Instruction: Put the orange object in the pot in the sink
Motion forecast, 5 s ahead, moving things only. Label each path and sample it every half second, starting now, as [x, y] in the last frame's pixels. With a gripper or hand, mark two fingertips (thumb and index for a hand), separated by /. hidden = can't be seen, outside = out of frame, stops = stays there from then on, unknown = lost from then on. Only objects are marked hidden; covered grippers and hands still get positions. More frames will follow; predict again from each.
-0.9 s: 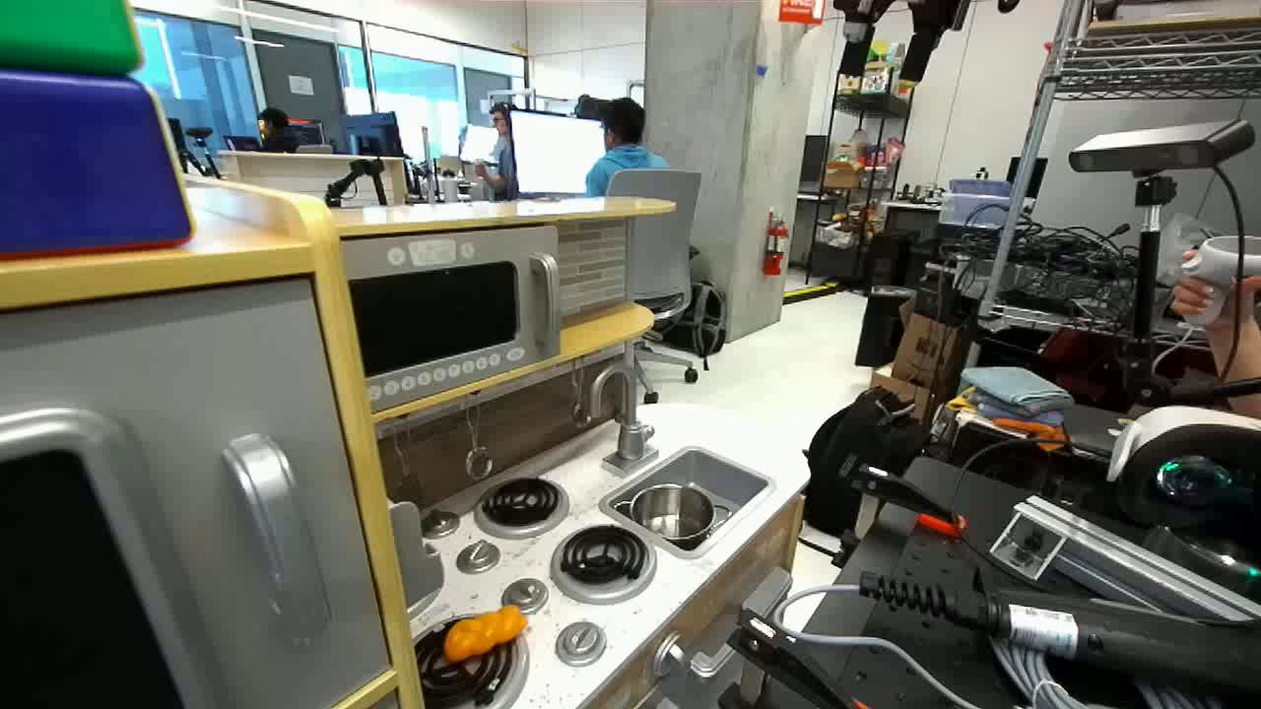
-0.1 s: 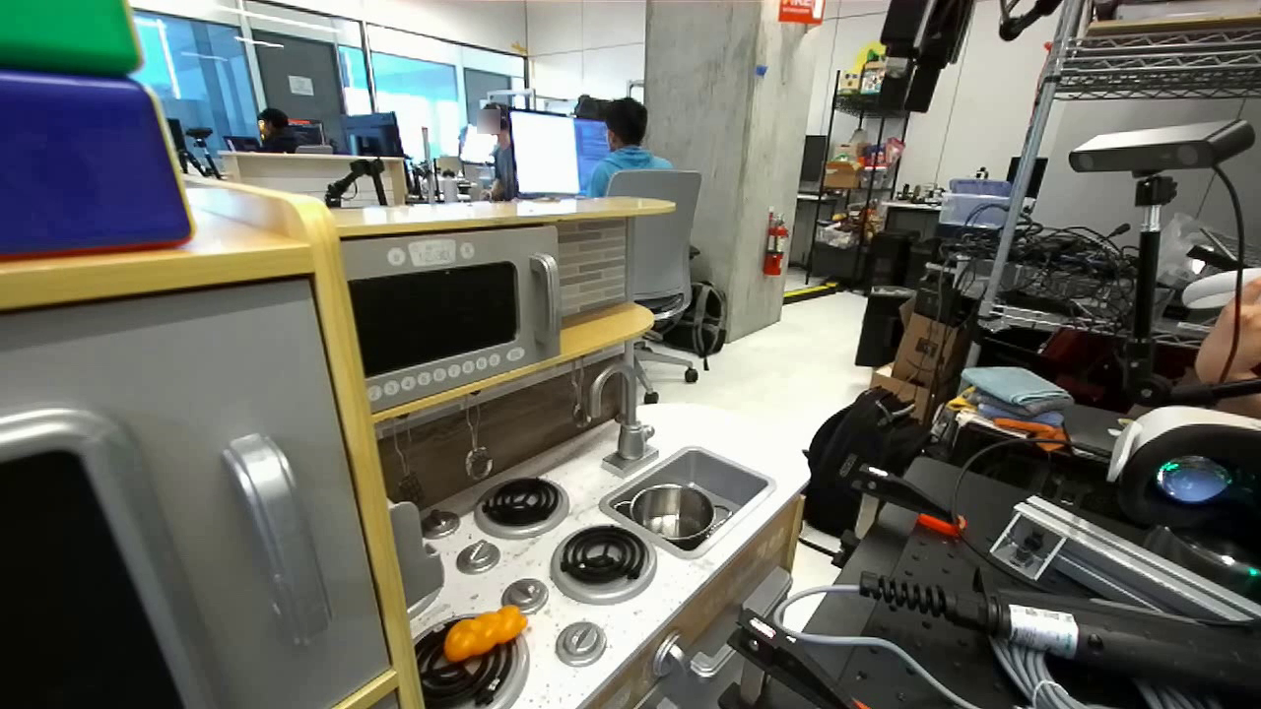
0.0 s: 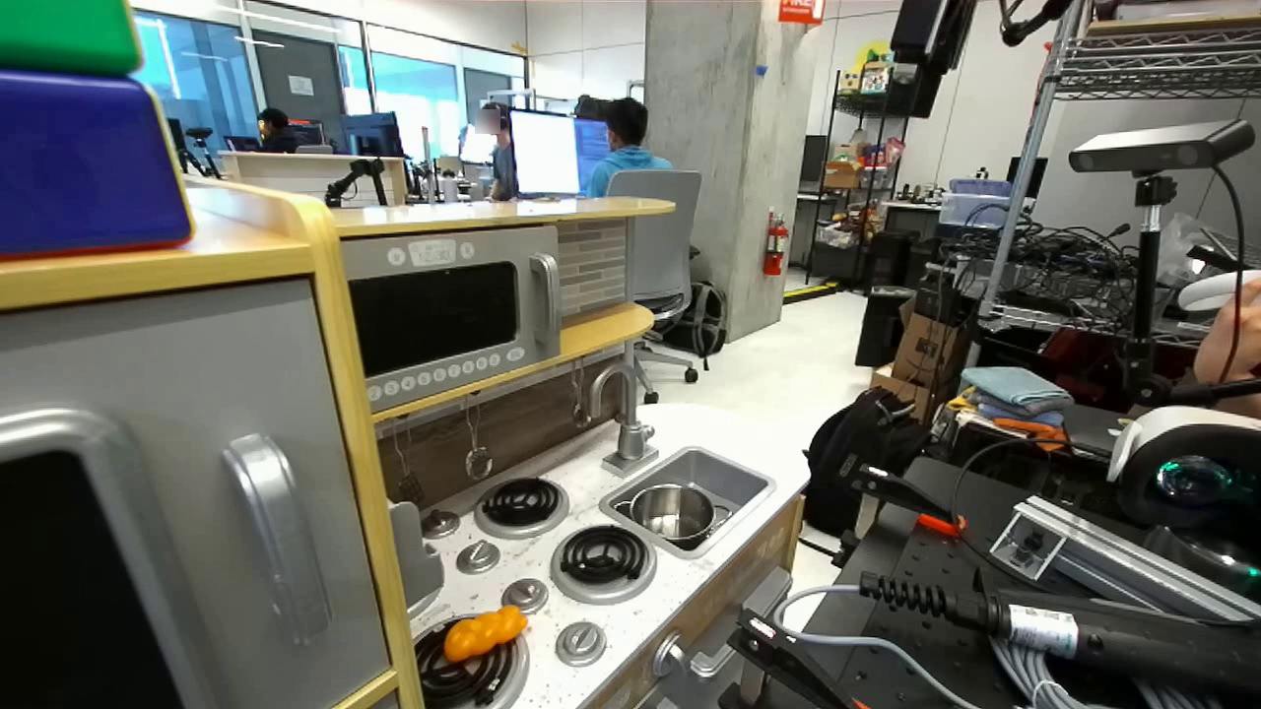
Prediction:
human operator's hand: [1226, 288]/[1202, 323] [1221, 294]/[1196, 329] [1216, 301]/[1190, 337] [1168, 346]/[1141, 373] [1088, 423]/[1057, 447] [1073, 425]/[1042, 453] [1159, 366]/[1129, 387] [1121, 392]/[1093, 413] [1078, 439]/[1044, 464] [1083, 463]/[1048, 485] [1069, 448]/[1034, 472]
gripper: [919, 117]/[899, 116] [912, 136]/[934, 137] [901, 144]/[961, 145] [897, 151]/[962, 151] [839, 259]/[901, 265] [710, 366]/[740, 405] [679, 402]/[698, 448] [658, 446]/[683, 497] [557, 521]/[563, 585] [510, 569]/[505, 641] [487, 613]/[478, 668]

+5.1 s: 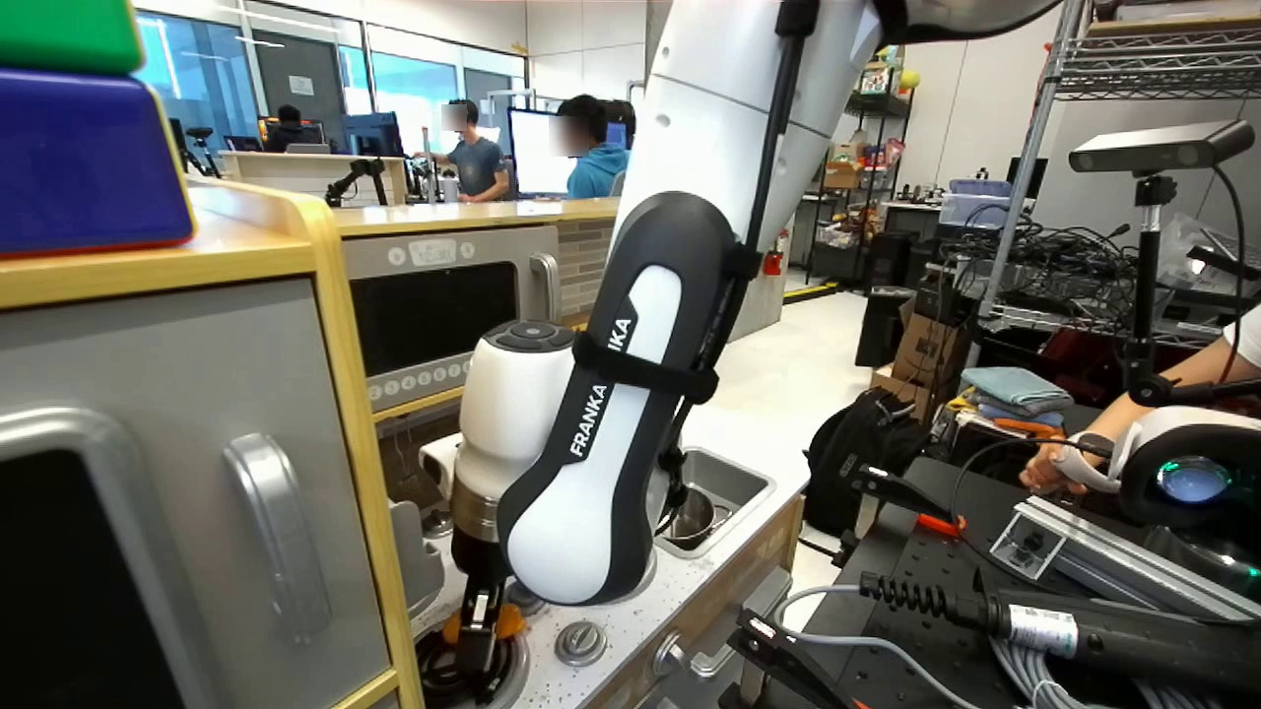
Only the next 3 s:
orange toy croissant: [485, 626] [488, 536] [602, 476] [684, 469] [684, 488] [678, 491] [676, 530]
human operator's hand: [1064, 441]/[1028, 467] [1099, 389]/[1080, 411] [1125, 406]/[1105, 420] outside outside outside outside
gripper: [483, 612]/[475, 654] [478, 558]/[476, 564] [623, 480]/[621, 484] [699, 486]/[696, 490] [693, 505]/[691, 509] [689, 505]/[683, 517] [686, 502]/[668, 538]

